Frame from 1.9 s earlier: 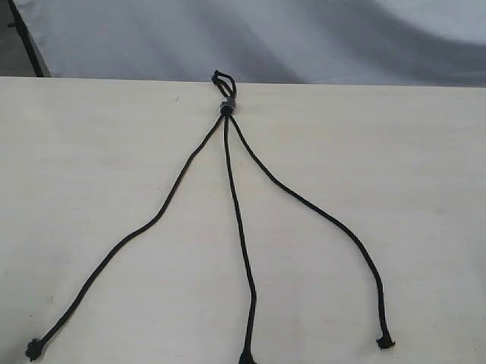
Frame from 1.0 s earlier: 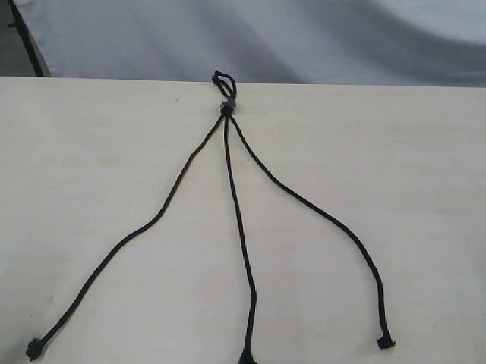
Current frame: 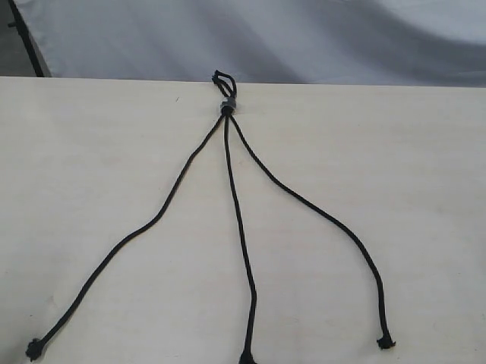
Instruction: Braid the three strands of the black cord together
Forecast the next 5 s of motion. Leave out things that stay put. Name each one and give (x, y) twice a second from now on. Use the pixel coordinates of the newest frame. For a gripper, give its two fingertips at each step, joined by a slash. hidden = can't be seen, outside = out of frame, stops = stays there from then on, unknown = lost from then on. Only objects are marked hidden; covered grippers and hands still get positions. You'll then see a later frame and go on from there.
black three-strand cord: (228, 222) (228, 222) (228, 222) (229, 222) (231, 222) (234, 220) (245, 210) (253, 203) stops
robot's right gripper: outside (481, 206)/(481, 206) (291, 220)/(291, 220) (211, 240)/(243, 228) (222, 278)/(252, 264) (248, 280)/(249, 279) (299, 161)/(300, 160) (396, 182)/(397, 181) (401, 191)/(402, 190) (380, 183)/(418, 163) (335, 232)/(378, 217)

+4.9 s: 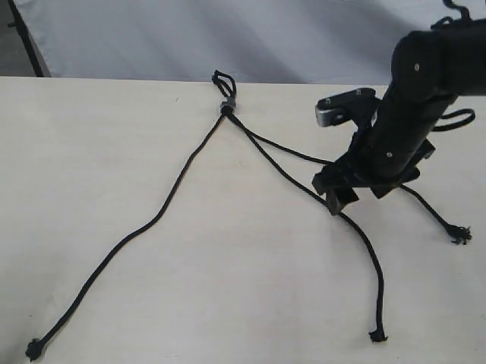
black three-strand cord: (256, 206) (255, 207) (226, 202) (192, 200) (174, 207) stops
robot's right gripper: (332, 212)/(374, 196) (342, 257)/(372, 245) (248, 180)/(250, 181) (91, 166)/(93, 166) (61, 182)/(78, 184) (41, 140)/(101, 141) (99, 193)/(158, 168) (97, 237)/(156, 212) (130, 249)/(185, 217) (79, 256)/(135, 219) (83, 260)/(136, 219)

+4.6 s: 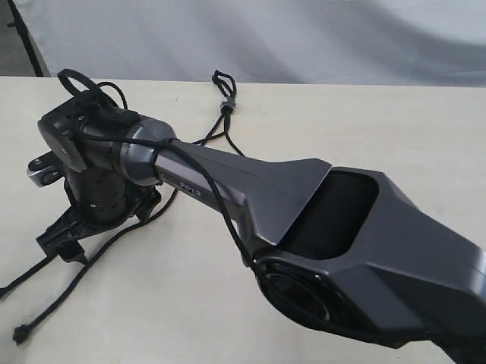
black three-strand cord: (171, 209) (175, 211) (180, 213) (185, 215) (185, 215) (185, 215) (205, 210) (213, 188) (203, 197) (193, 205) (180, 203)
robot's right gripper: (78, 255)/(134, 217) (90, 267)/(143, 225) (168, 279)/(216, 230) (131, 235)/(191, 196) (115, 287)/(175, 246) (122, 309)/(179, 265) (183, 293)/(185, 291) (282, 190)/(283, 189) (339, 177)/(340, 176) (289, 227)/(291, 226) (252, 203)/(253, 201)

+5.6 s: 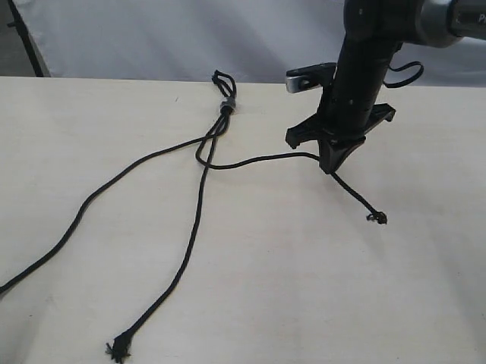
black three-strand cord: (188, 196) (193, 189) (206, 196) (219, 201) (251, 212) (251, 212) (251, 212) (251, 212) (251, 212) (251, 212) (245, 208)
robot's left gripper: outside outside outside outside outside outside outside outside (225, 221)/(225, 221) (263, 285)/(283, 306) (268, 297)/(269, 298)
robot's right gripper: (325, 170)/(326, 170) (357, 131)/(359, 131) (385, 192)/(387, 192) (400, 211)/(402, 211) (396, 212)/(437, 206) (441, 19)/(441, 19) (445, 113)/(445, 113) (455, 170)/(455, 170) outside stops

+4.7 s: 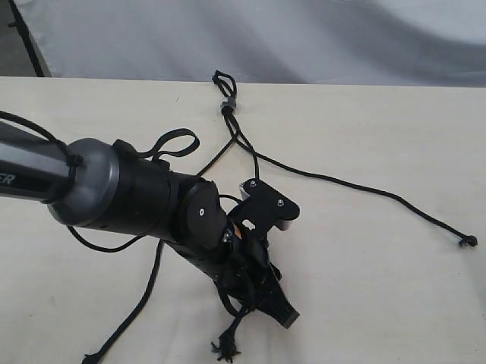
black three-strand cord: (251, 212) (241, 206) (226, 202) (195, 210) (180, 218) (180, 218) (179, 219) (179, 219) (188, 217) (200, 203) (209, 188)
robot's left gripper: (264, 286)/(281, 305) (265, 294)/(265, 295) (150, 213)/(151, 214) (77, 251)/(78, 252) (78, 254)/(79, 255) (71, 237)/(96, 248) outside/(29, 140) outside stops
robot's right gripper: outside outside outside outside outside (475, 174)/(475, 174) (262, 193)/(262, 193) (109, 274)/(141, 249) (117, 277)/(142, 254) (155, 227)/(156, 225) (239, 165)/(239, 164)

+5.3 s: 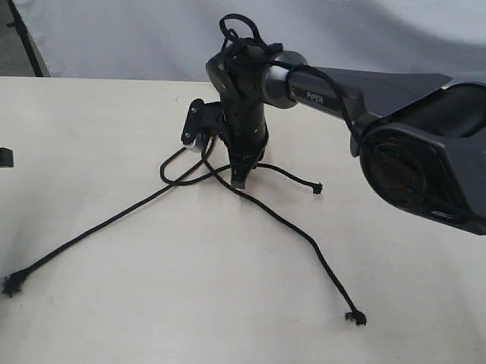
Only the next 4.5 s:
black three-strand cord: (216, 190) (219, 195) (209, 197) (209, 196) (183, 198) (162, 190) (168, 194) (169, 194) stops
robot's left gripper: outside outside (5, 165)/(37, 165) (5, 164)/(37, 165) (5, 162)/(37, 163) (5, 162)/(37, 162) (5, 163)/(37, 164) (24, 189)/(54, 192) (59, 215)/(60, 215) (63, 214)/(64, 214)
robot's right gripper: (249, 165)/(249, 163) (259, 179)/(259, 178) (221, 187)/(222, 185) (253, 180)/(253, 179) (177, 225)/(177, 224) (181, 160)/(182, 159) (246, 179)/(246, 178) (242, 163)/(243, 162) stops

